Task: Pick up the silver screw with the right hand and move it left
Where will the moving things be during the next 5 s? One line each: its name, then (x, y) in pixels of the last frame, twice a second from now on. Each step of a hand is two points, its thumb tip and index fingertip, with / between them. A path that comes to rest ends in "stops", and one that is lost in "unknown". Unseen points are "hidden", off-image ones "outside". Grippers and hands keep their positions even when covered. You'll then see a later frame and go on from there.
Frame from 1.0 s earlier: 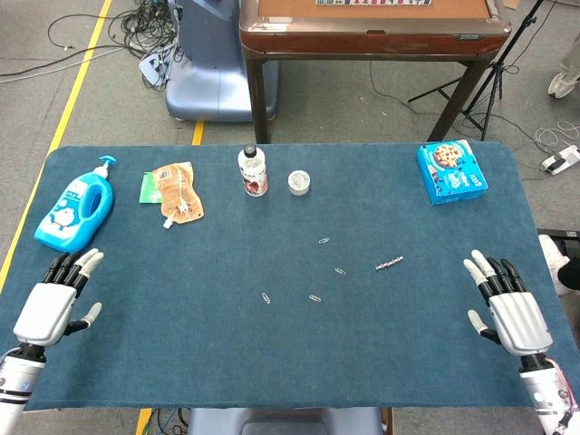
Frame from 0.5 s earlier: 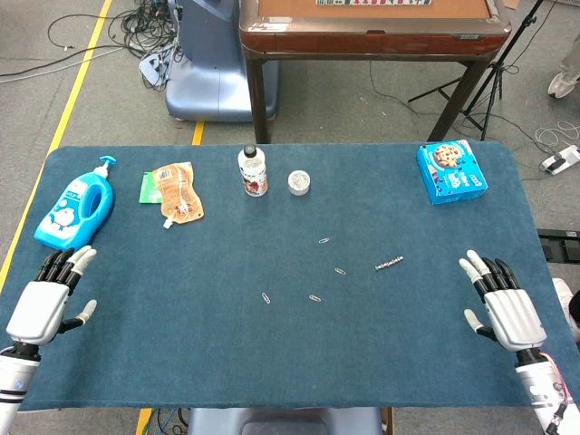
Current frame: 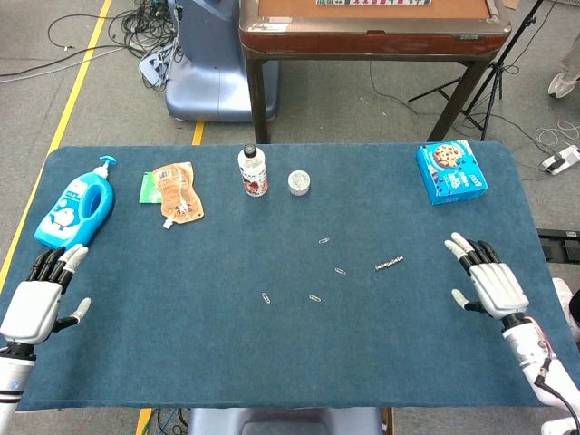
left robot hand: (88, 300)/(86, 248) (86, 299)/(83, 247) (85, 299)/(82, 247) (83, 298)/(81, 247) (82, 298)/(79, 247) (82, 298)/(79, 247) (81, 298)/(76, 246) (78, 298)/(72, 245) stops
right robot hand: (454, 291)/(446, 242) (439, 278)/(429, 238) (429, 273)/(419, 245) (423, 272)/(416, 253) (423, 271)/(415, 252) (425, 268)/(417, 250) (417, 271)/(408, 254) (408, 269)/(403, 258) (407, 267)/(403, 259) (406, 265)/(402, 258) (404, 263)/(400, 257)

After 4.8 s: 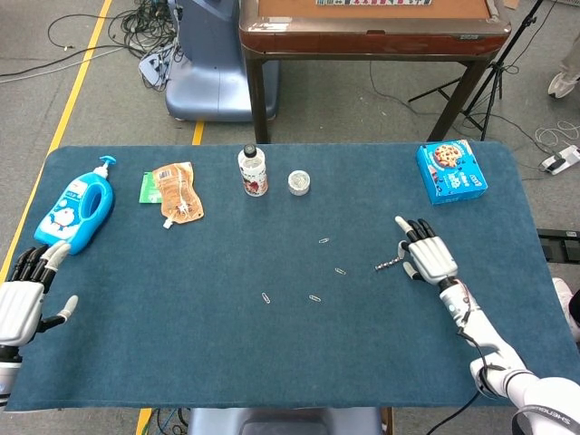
silver screw: (389, 264) (389, 264) (389, 264) (388, 264) (384, 266) (378, 263) (370, 263) (359, 264) (354, 264) (359, 263) (371, 278)
metal paper clip: (340, 271) (340, 271) (340, 271) (340, 271) (340, 271) (340, 271) (340, 271) (340, 271) (338, 270) (341, 268) (356, 288)
left robot hand: (75, 296)/(69, 245) (73, 297)/(66, 245) (73, 298)/(67, 245) (73, 298)/(67, 246) (74, 299)/(68, 246) (78, 300)/(73, 247) (76, 301)/(71, 248) (67, 303)/(58, 249) (64, 303)/(55, 248) (69, 303)/(60, 249) (71, 302)/(63, 248)
right robot hand: (405, 264)/(401, 257) (402, 261)/(399, 256) (403, 262)/(399, 257) (402, 264)/(399, 258) (396, 263)/(394, 258) (391, 259)/(388, 255) (383, 258)/(380, 253) (371, 259)/(369, 254) (367, 258)/(364, 254) (371, 258)/(368, 253) (381, 270)/(363, 235)

